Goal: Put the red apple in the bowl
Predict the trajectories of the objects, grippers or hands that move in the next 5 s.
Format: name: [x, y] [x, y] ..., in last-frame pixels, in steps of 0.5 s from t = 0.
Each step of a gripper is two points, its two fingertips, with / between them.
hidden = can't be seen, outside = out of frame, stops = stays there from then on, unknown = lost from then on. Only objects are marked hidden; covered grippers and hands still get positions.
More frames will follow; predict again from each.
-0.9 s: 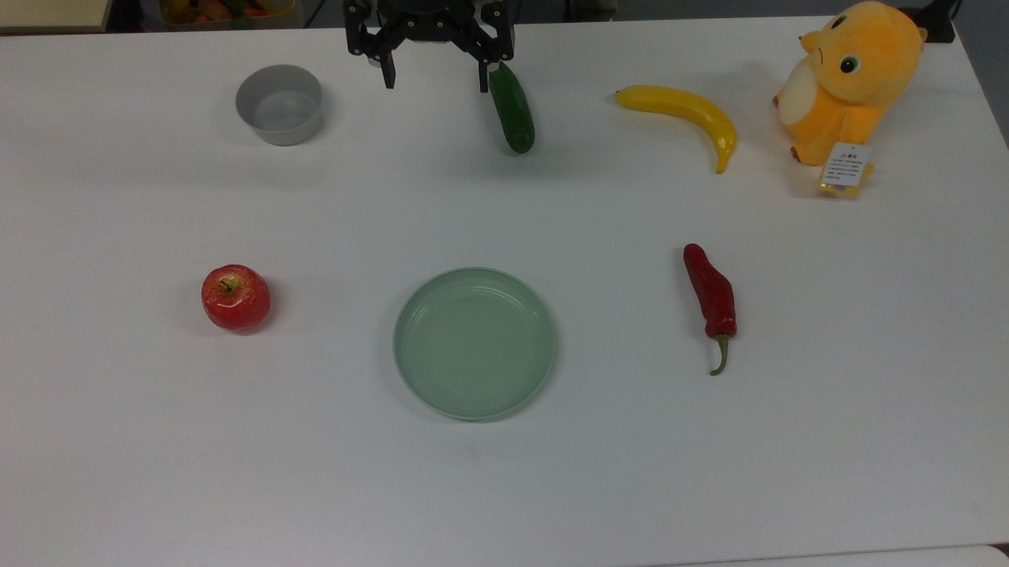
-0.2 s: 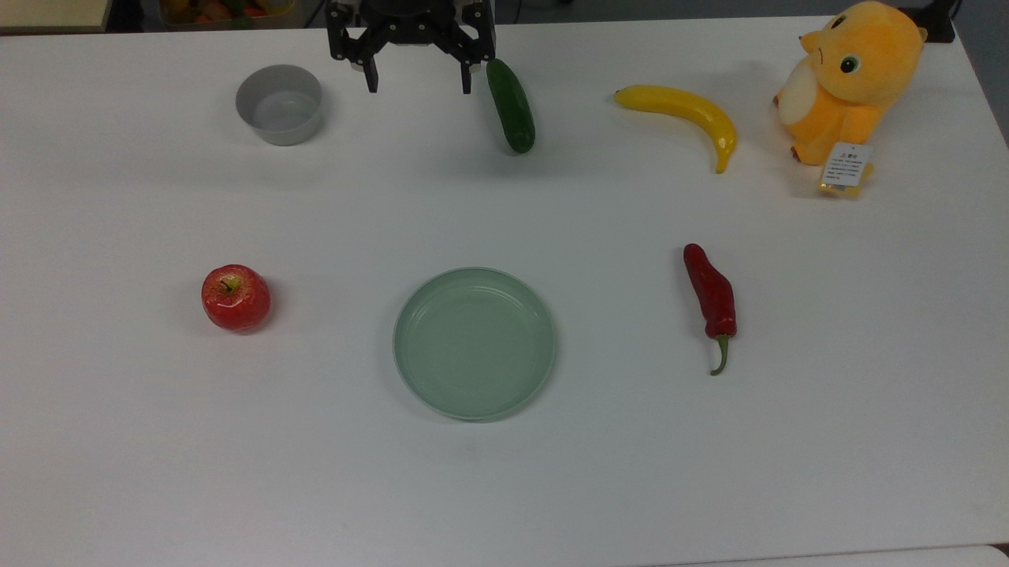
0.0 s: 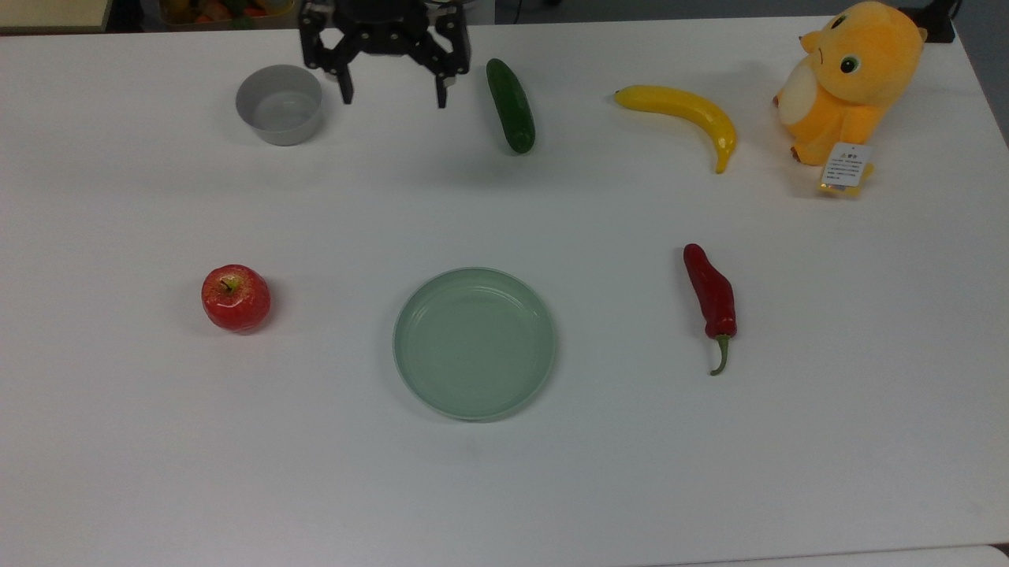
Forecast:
red apple: [237, 298] [237, 298] [237, 298] [237, 298] [236, 298] [231, 299] [220, 278] [228, 187] [277, 100] [271, 76] [269, 91]
gripper: [352, 98]/[437, 102] [223, 153]/[303, 171] [193, 190]/[267, 211] [200, 241]/[268, 262] [192, 264]/[258, 285] [194, 280]/[259, 301] [192, 285]/[244, 302] [199, 179]/[254, 193] [264, 90]/[316, 94] [241, 72]/[292, 73] [232, 69]/[298, 70]

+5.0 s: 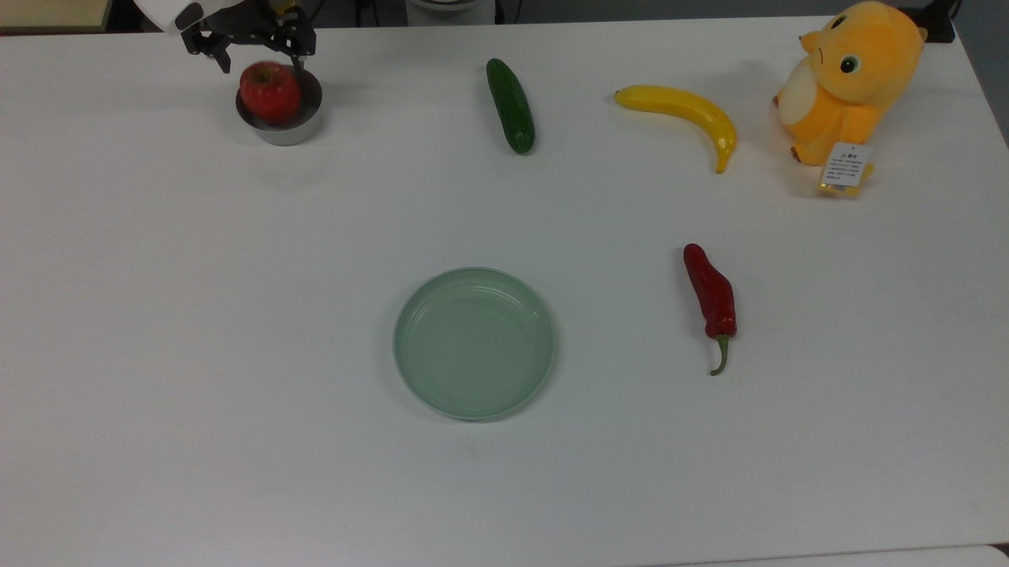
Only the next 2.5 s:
gripper: [231, 69]/[298, 70] [227, 68]/[295, 70] [227, 50]/[305, 59] [336, 32]/[420, 44] [388, 55]/[470, 66] [395, 61]/[477, 71]

